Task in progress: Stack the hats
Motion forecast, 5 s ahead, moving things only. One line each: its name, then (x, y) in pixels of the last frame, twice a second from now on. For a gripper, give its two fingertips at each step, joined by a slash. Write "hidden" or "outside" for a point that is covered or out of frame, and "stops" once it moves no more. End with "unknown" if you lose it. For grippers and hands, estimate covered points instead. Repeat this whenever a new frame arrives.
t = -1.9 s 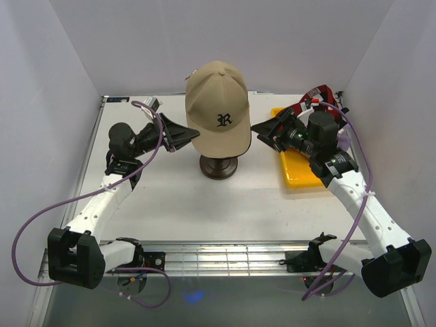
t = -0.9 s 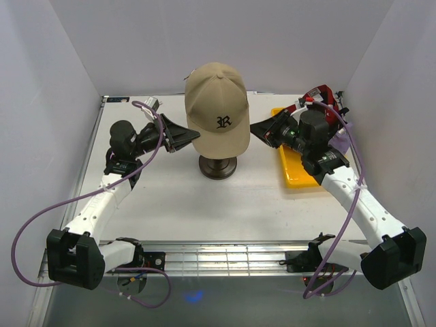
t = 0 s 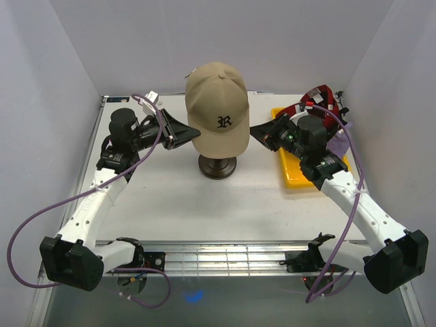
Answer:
robot's left gripper: (198, 133)/(199, 131) (193, 137)/(197, 132) (193, 138)/(198, 133) (192, 139)/(197, 134) (190, 135)/(196, 130) (182, 136)/(190, 130) (173, 127)/(182, 122) (174, 126)/(183, 122) (170, 122)/(179, 119) (168, 123)/(177, 123) (180, 114)/(186, 120)
robot's right gripper: (248, 129)/(248, 130) (247, 131)/(247, 132) (246, 132)/(246, 132) (246, 133)/(247, 133) (247, 134)/(247, 135) (249, 136)/(250, 137) (293, 124)/(296, 128) (308, 145)/(315, 152) (312, 147)/(320, 155) (316, 147)/(321, 152) (320, 150)/(320, 150)

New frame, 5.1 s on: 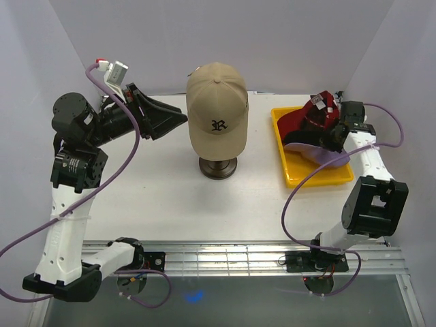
purple LA cap: (322, 151) (327, 139) (319, 148) (318, 148) (312, 154) (315, 153) (319, 150) (329, 143) (339, 137) (325, 76) (313, 63)
black NY cap: (314, 138) (319, 126) (311, 139) (311, 142) (310, 144) (312, 144) stops
dark red cap: (310, 119) (312, 122) (309, 127) stops
robot's left gripper: (181, 109)/(187, 115) (183, 104)/(188, 109) (185, 108)/(191, 112) (186, 110)/(192, 113) (186, 110)/(192, 113) (186, 112)/(193, 115) (185, 114)/(192, 115) (184, 115)/(191, 116) (184, 115)/(191, 116) (186, 111)/(192, 112) (189, 98)/(193, 101)
robot's right gripper: (323, 146)/(323, 146) (335, 121)/(335, 121) (328, 139)/(328, 139) (312, 140)/(314, 140) (291, 138)/(303, 138) (299, 112)/(319, 116) (335, 137)/(351, 147) (337, 139)/(345, 146) (341, 132)/(342, 133) (351, 62)/(352, 63) (352, 32)/(352, 32)

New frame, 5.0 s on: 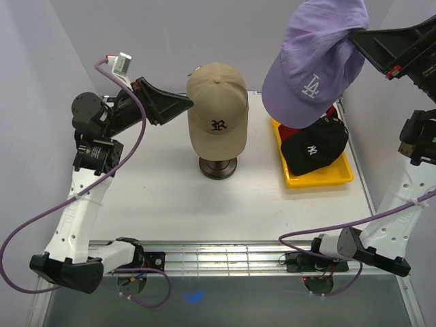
purple LA cap: (313, 63) (310, 70) (312, 77) (298, 55) (254, 30) (215, 6) (221, 29) (221, 36) (222, 44) (222, 55) (218, 68)
robot's left gripper: (189, 98)/(193, 100) (237, 93)/(239, 100) (278, 96)/(281, 104) (283, 97)/(283, 97) (246, 49)/(246, 49) (204, 23)/(204, 23) (207, 42)/(207, 42) (205, 51)/(205, 51) (204, 64)/(204, 64) (201, 77)/(201, 77) (195, 92)/(195, 92)
robot's right gripper: (352, 32)/(352, 32) (349, 40)/(349, 40) (345, 47)/(344, 48) (345, 43)/(344, 44) (329, 20)/(327, 41) (269, 65)/(273, 84) (275, 48)/(266, 68) (259, 56)/(251, 77) (252, 63)/(250, 68) (249, 76)/(248, 79) (241, 93)/(241, 94)

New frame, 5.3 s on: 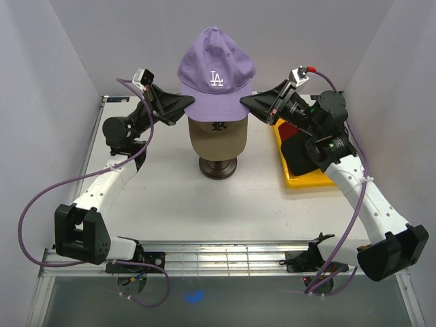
purple LA cap: (217, 76) (217, 82) (216, 92) (216, 102) (217, 108) (218, 109) (219, 108) (220, 106) (224, 102) (226, 99) (226, 98)
dark wooden hat stand: (218, 165) (218, 165) (218, 165) (218, 165) (218, 165) (218, 164) (219, 163) (220, 161) (223, 157) stops
robot's left gripper: (195, 98)/(195, 98) (196, 107)/(196, 107) (196, 115)/(196, 115) (195, 127)/(195, 127) (197, 133)/(197, 133) (198, 137)/(198, 137) (198, 137)/(198, 137) (196, 136)/(196, 135) (184, 141)/(188, 137) (181, 138)/(186, 134) (178, 134)/(182, 130)
robot's right gripper: (240, 100)/(240, 102) (241, 108)/(241, 110) (240, 116)/(240, 118) (238, 127)/(238, 128) (241, 133)/(241, 134) (242, 136)/(242, 137) (242, 137)/(243, 138) (241, 136)/(242, 137) (246, 131)/(247, 131) (247, 128)/(251, 131) (252, 130)/(260, 137)

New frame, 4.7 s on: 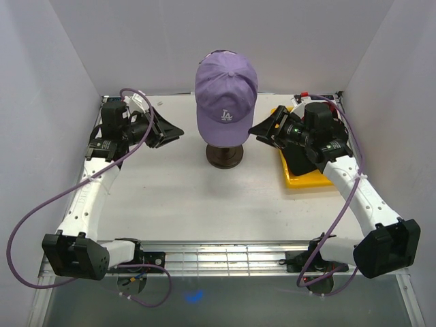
black NY cap: (314, 145) (314, 145) (314, 145) (314, 145) (314, 145) (318, 141) (340, 111) (314, 97) (307, 95) (310, 96) (307, 98)
robot's left gripper: (179, 136)/(183, 131) (176, 125)/(181, 121) (174, 116)/(179, 112) (176, 122)/(180, 119) (178, 121)/(182, 119) (179, 121)/(183, 119) (176, 119)/(179, 121) (198, 122)/(199, 127) (264, 135)/(267, 142) (272, 131)/(278, 137) (279, 132)/(283, 140)
robot's right gripper: (249, 130)/(256, 137) (255, 126)/(264, 133) (304, 113)/(317, 125) (333, 136)/(344, 150) (337, 137)/(346, 149) (338, 137)/(339, 138) (351, 95)/(352, 96) (338, 80)/(338, 81) (339, 74)/(338, 74) stops

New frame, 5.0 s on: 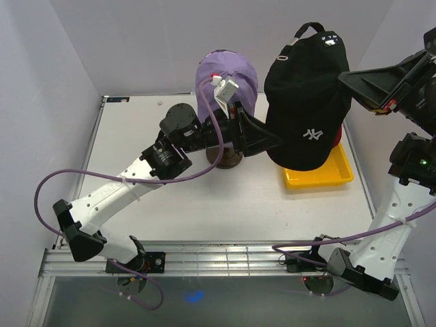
black NY cap: (307, 98) (296, 96) (257, 56) (231, 31) (233, 36) (231, 40) (231, 48) (230, 59) (228, 68) (227, 78) (227, 84)
robot's left gripper: (279, 132)/(283, 140) (285, 135)/(285, 135) (243, 67)/(243, 67) (224, 47)/(223, 47) (223, 54)/(223, 54) (218, 58)/(218, 58) (212, 67)/(212, 67) (210, 80)/(210, 79) (209, 91)/(209, 91) (209, 99)/(209, 98) (210, 106)/(210, 106)
robot's right gripper: (339, 74)/(339, 74) (346, 63)/(337, 71) (341, 50)/(332, 67) (278, 46)/(273, 64) (269, 50)/(265, 58) (267, 51)/(265, 55) (259, 71)/(258, 74) (255, 83)/(254, 86) (253, 93)/(253, 95) (253, 102)/(253, 104) (252, 111)/(252, 113)

